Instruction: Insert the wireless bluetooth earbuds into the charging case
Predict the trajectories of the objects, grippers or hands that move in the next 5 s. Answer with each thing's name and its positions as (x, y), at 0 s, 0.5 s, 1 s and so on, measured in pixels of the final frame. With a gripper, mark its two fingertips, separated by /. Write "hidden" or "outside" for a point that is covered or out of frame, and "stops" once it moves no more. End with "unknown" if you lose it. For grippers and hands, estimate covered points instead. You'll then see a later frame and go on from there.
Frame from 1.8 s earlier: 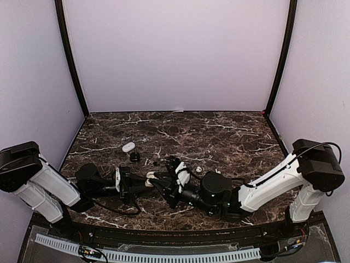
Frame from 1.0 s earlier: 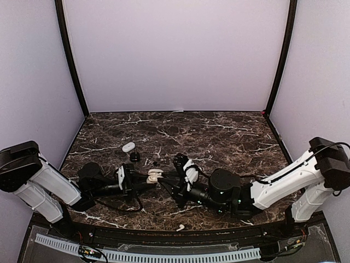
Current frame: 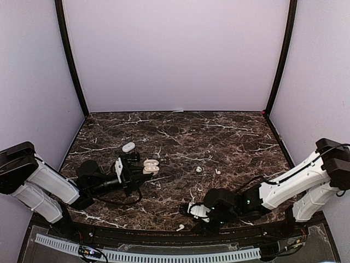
beige charging case: (151, 167) (151, 167) (151, 167) (151, 167) (151, 167) (151, 167) (149, 165) (157, 174) (161, 182) (163, 186) (164, 189)
beige earbud: (180, 227) (180, 227) (179, 224) (179, 223) (179, 223) (179, 223) (179, 218) (177, 204) (169, 193) (165, 189) (165, 191)
left gripper: (153, 175)/(149, 168) (153, 175)/(149, 168) (153, 175)/(149, 168) (153, 175)/(149, 168) (153, 175)/(149, 168) (153, 175)/(149, 168) (151, 173)/(148, 167) (157, 182)/(155, 175) (160, 190)/(159, 182) (161, 193)/(161, 186) (162, 196)/(162, 188)
right gripper: (191, 230)/(194, 224) (182, 230)/(185, 224) (180, 226)/(182, 221) (180, 225)/(182, 221) (180, 225)/(182, 221) (180, 225)/(182, 221) (180, 220)/(182, 216) (177, 206)/(180, 203) (170, 195)/(171, 192) (166, 192)/(167, 189) (166, 194)/(168, 190)

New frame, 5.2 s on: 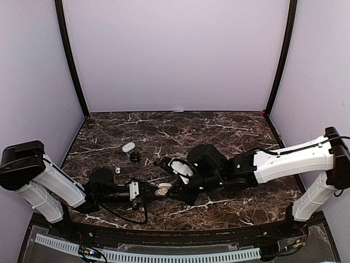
beige charging case: (164, 190) (164, 191) (163, 193) (162, 195) (162, 195) (163, 193) (163, 192) (164, 191) (163, 185) (158, 173) (158, 172)
beige earbud: (165, 192) (164, 194) (162, 196) (160, 198) (160, 198) (160, 197) (161, 196) (162, 194) (160, 187) (156, 174) (155, 174)
left gripper: (162, 197)/(162, 189) (162, 198)/(161, 191) (161, 200)/(161, 193) (160, 202)/(160, 195) (160, 202)/(160, 194) (161, 200)/(160, 193) (162, 199)/(161, 192) (163, 198)/(162, 190) (163, 191)/(161, 184) (159, 179)/(156, 173) (159, 179)/(156, 172)
right gripper: (166, 195)/(167, 191) (164, 196)/(165, 192) (162, 197)/(164, 194) (161, 199)/(163, 196) (161, 199)/(163, 196) (163, 198)/(164, 194) (163, 197)/(165, 193) (172, 187)/(173, 184) (191, 180)/(192, 176) (219, 181)/(221, 176) (220, 181)/(223, 175)

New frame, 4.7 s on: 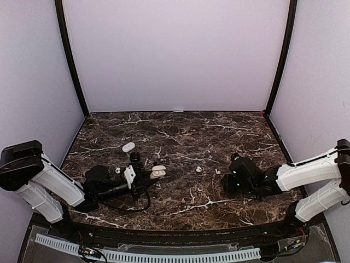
beige charging case: (158, 172) (158, 172) (159, 173) (159, 173) (159, 172) (159, 172) (159, 174) (163, 183) (163, 185) stops
beige earbud: (155, 174) (155, 174) (156, 174) (156, 174) (156, 174) (156, 174) (157, 176) (160, 185) (160, 186) stops
beige earbud: (218, 172) (218, 172) (218, 172) (218, 172) (216, 171) (215, 172) (211, 174) (192, 176) (184, 182) (177, 188) (172, 187)
left gripper: (159, 179)/(156, 172) (159, 179)/(156, 172) (159, 179)/(156, 173) (159, 179)/(156, 173) (159, 179)/(156, 172) (159, 179)/(156, 172) (160, 181)/(158, 174) (162, 190)/(161, 182) (163, 192)/(162, 184) stops
right gripper: (223, 185)/(226, 178) (217, 177)/(220, 172) (218, 179)/(223, 175) (217, 177)/(222, 173) (215, 174)/(219, 172) (214, 174)/(217, 172) (211, 176)/(213, 173) (193, 178)/(195, 175) (186, 184)/(187, 181) (179, 190)/(180, 187) (174, 188)/(175, 185)

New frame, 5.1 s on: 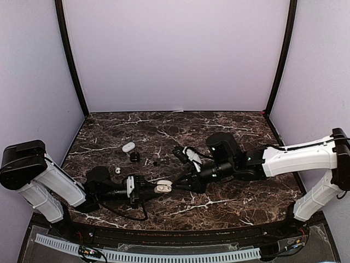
beige earbud: (171, 186) (172, 182) (174, 182) (179, 178) (181, 178) (177, 184) (176, 187) (176, 189) stops
right gripper: (172, 187)/(173, 184) (174, 184)/(175, 180) (176, 184)/(177, 181) (181, 180)/(182, 177) (183, 180)/(185, 176) (179, 186)/(180, 182) (179, 188)/(179, 185) (178, 191)/(178, 187) stops

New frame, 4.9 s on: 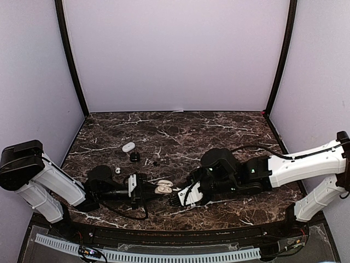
beige charging case: (164, 187) (164, 189) (165, 191) (165, 191) (164, 193) (164, 195) (165, 199) (165, 203) (167, 207) (167, 209) (167, 210)
beige earbud: (161, 189) (161, 191) (161, 192) (161, 193) (161, 194) (161, 197) (162, 200) (163, 204) (165, 207) (164, 210) (164, 211)
beige earbud: (176, 190) (174, 191) (173, 192) (173, 193) (170, 195) (169, 196) hidden hidden hidden hidden hidden
left gripper: (163, 195)/(162, 187) (163, 197)/(163, 189) (163, 198)/(163, 191) (163, 199)/(163, 191) (162, 200)/(162, 193) (162, 202)/(163, 195) (162, 206)/(163, 199) (163, 210)/(164, 203) (164, 214)/(166, 207) (164, 216)/(166, 210) (164, 217)/(166, 211)
right gripper: (178, 191)/(178, 187) (177, 193)/(177, 189) (176, 194)/(176, 190) (175, 195)/(175, 191) (172, 196)/(172, 192) (171, 198)/(171, 194) (168, 203)/(169, 200) (169, 207)/(170, 204) (171, 211)/(172, 208) (170, 214)/(171, 211) (171, 214)/(172, 210)

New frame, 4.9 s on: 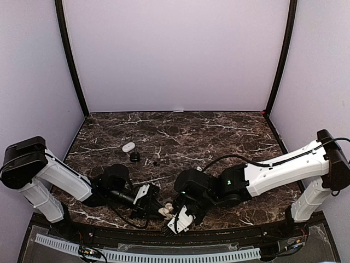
beige charging case: (167, 210) (167, 208) (168, 205) (166, 197) (164, 192) (164, 192) (166, 178) (168, 154) (175, 135) (180, 140) (180, 142)
beige earbud: (164, 211) (165, 208) (165, 206) (163, 198) (160, 193) hidden hidden hidden hidden hidden hidden
left gripper: (164, 218)/(166, 211) (164, 215)/(166, 208) (165, 212)/(167, 205) (164, 205)/(165, 197) (162, 200)/(162, 192) (162, 199)/(163, 191) (165, 183)/(164, 176) (169, 159)/(166, 153) (176, 140)/(173, 134) (180, 143)/(178, 138) (181, 145)/(179, 140)
right gripper: (170, 215)/(172, 212) (175, 207)/(176, 203) (180, 199)/(180, 194) (177, 188)/(177, 184) (168, 185)/(169, 181) (169, 183)/(170, 180) (185, 181)/(182, 173) (207, 179)/(199, 164) (215, 180)/(206, 160) (215, 177)/(207, 158) (214, 176)/(206, 157)

